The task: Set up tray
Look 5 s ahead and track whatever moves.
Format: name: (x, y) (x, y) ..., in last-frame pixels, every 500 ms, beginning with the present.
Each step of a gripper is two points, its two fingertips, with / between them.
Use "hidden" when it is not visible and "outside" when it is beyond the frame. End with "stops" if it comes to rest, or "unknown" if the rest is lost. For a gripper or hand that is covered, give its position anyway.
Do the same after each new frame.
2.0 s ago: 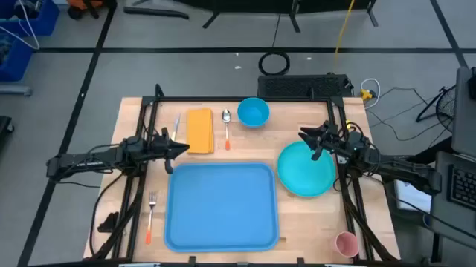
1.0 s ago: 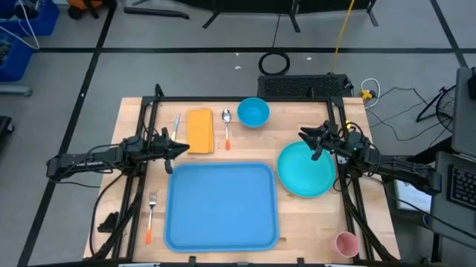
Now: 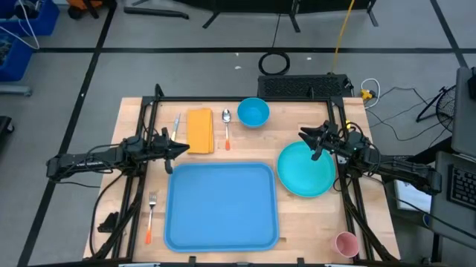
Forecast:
robot's right gripper: (298, 133)/(300, 129) (298, 133)/(300, 129) (298, 133)/(300, 129) (298, 133)/(300, 129) (298, 133)/(300, 129) (298, 133)/(300, 129) (298, 133)/(300, 129) (298, 133)/(300, 129) (299, 132)/(300, 128) (299, 132)/(301, 128) (301, 155)/(299, 152)

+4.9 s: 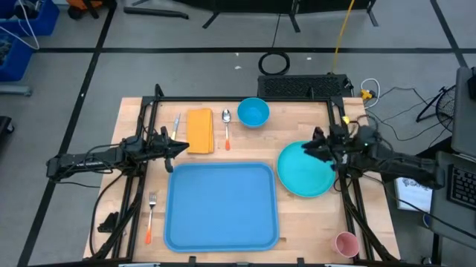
pink cup: (345, 244) (345, 244) (345, 244) (345, 244) (345, 244) (345, 242) (326, 238) (291, 212) (263, 184) hidden hidden
robot's right gripper: (303, 150)/(301, 147) (295, 206)/(294, 204) (328, 258)/(328, 258) (353, 243)/(353, 243) (337, 243)/(342, 241) (334, 244)/(340, 242) (332, 242)/(333, 242) (283, 213)/(283, 213) (262, 169)/(262, 169) (270, 168)/(270, 168) (269, 175)/(269, 175)

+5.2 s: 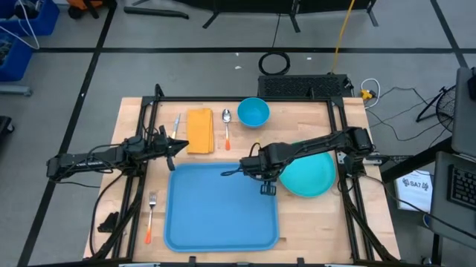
robot's right gripper: (270, 179)/(270, 179) (264, 185)/(264, 182) (258, 188)/(259, 180) (257, 182)/(259, 174) (257, 184)/(259, 176) (257, 171)/(259, 163) (310, 157)/(315, 152) (320, 154)/(326, 152) (322, 150)/(328, 148) (323, 158)/(328, 156) (321, 161)/(322, 161)

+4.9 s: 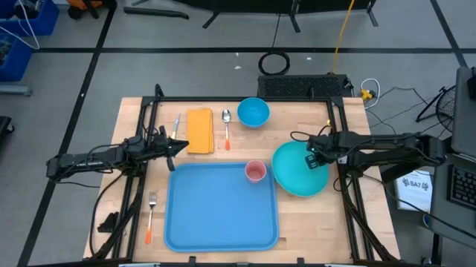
teal plate: (300, 168) (293, 165) (294, 154) (286, 141) (275, 134) (264, 157) (254, 200) (246, 225) (246, 222) stops
robot's right gripper: (320, 161)/(323, 160) (318, 155)/(318, 155) (320, 146)/(320, 146) (313, 134)/(313, 134) (303, 118)/(303, 118) (280, 131)/(280, 131) (261, 166)/(261, 166) (252, 192)/(252, 192) (257, 189)/(257, 189) stops

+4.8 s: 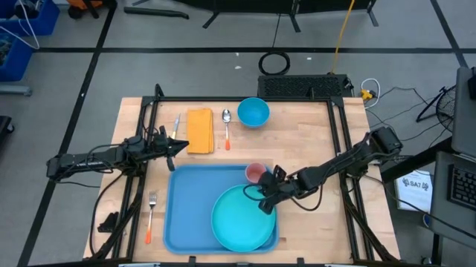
blue bowl: (254, 113) (254, 113) (254, 113) (254, 113) (254, 113) (254, 113) (254, 113) (254, 113) (254, 115) (254, 118) (254, 137)
robot's right gripper: (258, 191)/(258, 191) (258, 194)/(259, 192) (256, 195)/(258, 190) (252, 189)/(252, 183) (259, 116)/(263, 111) (275, 93)/(278, 91) (268, 103)/(273, 100) (266, 108)/(271, 103) (262, 111)/(268, 106) (264, 114)/(268, 111) (259, 108)/(259, 108)

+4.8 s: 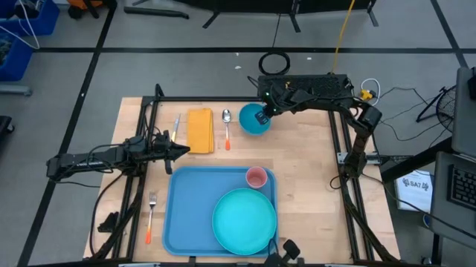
blue bowl: (254, 119) (254, 162) (253, 206) (250, 232) (251, 225) stops
robot's right gripper: (263, 111)/(264, 110) (246, 105)/(246, 105) (252, 179)/(252, 179) (242, 206)/(242, 206) (248, 202)/(248, 202) (248, 204)/(248, 202) (246, 205)/(246, 203) (241, 202)/(240, 195) (272, 152)/(273, 147) (309, 137)/(310, 134) (302, 148)/(302, 145)

